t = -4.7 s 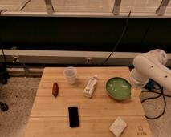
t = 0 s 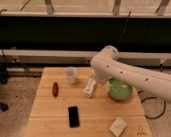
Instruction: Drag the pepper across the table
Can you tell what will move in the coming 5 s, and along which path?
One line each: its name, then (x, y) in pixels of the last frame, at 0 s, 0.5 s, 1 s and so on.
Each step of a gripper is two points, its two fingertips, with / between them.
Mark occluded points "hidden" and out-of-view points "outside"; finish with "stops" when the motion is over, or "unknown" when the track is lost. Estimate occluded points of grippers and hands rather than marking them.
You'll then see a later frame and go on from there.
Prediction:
robot's right gripper: (104, 91)/(89, 78) (100, 91)/(84, 79) (94, 90)/(78, 79) (90, 90)/(73, 80) (84, 90)/(67, 81) (79, 89)/(61, 83) (75, 89)/(57, 84) (72, 89)/(54, 84) (71, 88)/(53, 85) (70, 88)/(51, 85) (67, 88)/(49, 87)

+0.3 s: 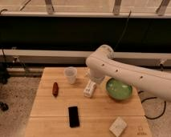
robot's right gripper: (101, 91)/(85, 78) (95, 90)/(79, 79) (92, 91)/(76, 80) (86, 90)/(69, 81) (81, 90)/(63, 82) (77, 89)/(59, 83) (74, 89)/(56, 84) (72, 89)/(54, 84) (70, 88)/(51, 85) (68, 88)/(50, 87) (67, 88)/(48, 88)

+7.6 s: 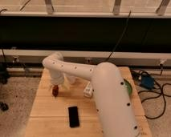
robot's right gripper: (68, 92)/(50, 92) (68, 92)/(51, 93) (68, 92)/(51, 93) (67, 92)/(50, 93) (65, 92)/(48, 93) (63, 93)/(49, 94) (58, 93)/(54, 93) (57, 93)/(56, 93) stops

